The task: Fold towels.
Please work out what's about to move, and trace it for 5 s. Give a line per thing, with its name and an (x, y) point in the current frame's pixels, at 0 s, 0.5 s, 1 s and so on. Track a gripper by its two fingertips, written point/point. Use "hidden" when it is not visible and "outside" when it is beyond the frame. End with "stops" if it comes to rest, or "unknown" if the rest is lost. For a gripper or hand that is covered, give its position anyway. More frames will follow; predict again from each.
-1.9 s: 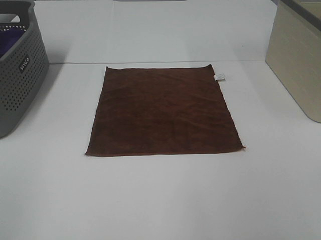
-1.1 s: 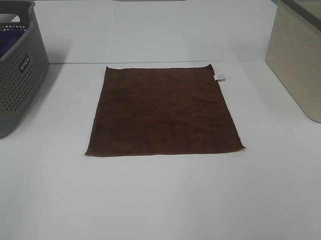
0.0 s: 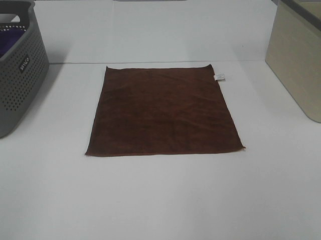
left gripper: outside outside outside outside outside outside outside outside (61, 109)/(39, 129) (79, 116)/(59, 137) (97, 119)/(78, 140)
right gripper: outside outside outside outside outside outside outside outside (254, 109)/(291, 121) (247, 108)/(276, 124) (237, 114)/(261, 131)

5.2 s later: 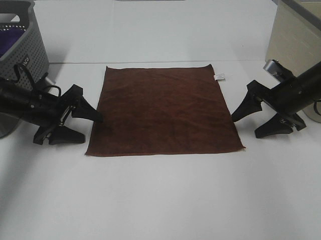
brown towel: (164, 112) (164, 113) (163, 115) (159, 128) (156, 129) (156, 109) (156, 111) (156, 112) (156, 112) (156, 112) (151, 111)
left gripper: (102, 119)/(85, 139) (108, 132)/(98, 142) (109, 142)/(105, 145) (99, 156)/(96, 159) (97, 146)/(93, 150) (104, 92)/(100, 96) (112, 92)/(103, 99) (114, 94)/(98, 103) (109, 98)/(85, 108) (108, 101)/(83, 111) (105, 99)/(91, 105)
right gripper: (233, 119)/(256, 134) (225, 129)/(237, 137) (221, 138)/(224, 141) (224, 150)/(227, 152) (222, 136)/(226, 139) (212, 85)/(216, 87) (206, 87)/(215, 93) (204, 87)/(219, 95) (205, 82)/(229, 93) (206, 79)/(235, 92) (206, 78)/(235, 91)

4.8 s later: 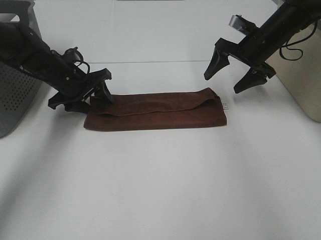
brown towel: (156, 112) (143, 109) (143, 102) (152, 103) (154, 106) stops
left gripper: (113, 102)/(93, 110) (93, 94)/(89, 97) (118, 64)/(114, 67) (159, 71)/(156, 74) (183, 63)/(158, 82) (139, 45)/(115, 61) (114, 45)/(91, 62) (114, 47)/(91, 63) (114, 47)/(90, 64) (104, 31)/(79, 46) (86, 4)/(57, 16)
right gripper: (206, 78)/(235, 91) (206, 78)/(235, 91) (204, 77)/(233, 91) (203, 75)/(231, 91) (200, 74)/(229, 90) (159, 57)/(181, 81) (129, 66)/(151, 89) (153, 76)/(171, 99) (166, 74)/(182, 97) (172, 73)/(191, 92) (202, 47)/(231, 62)

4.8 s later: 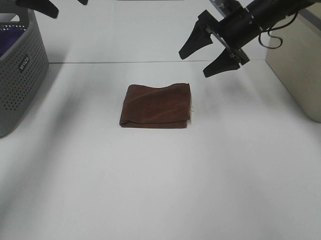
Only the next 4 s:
right gripper: (181, 56)/(205, 74) (233, 32)/(271, 43) outside outside outside outside outside outside outside

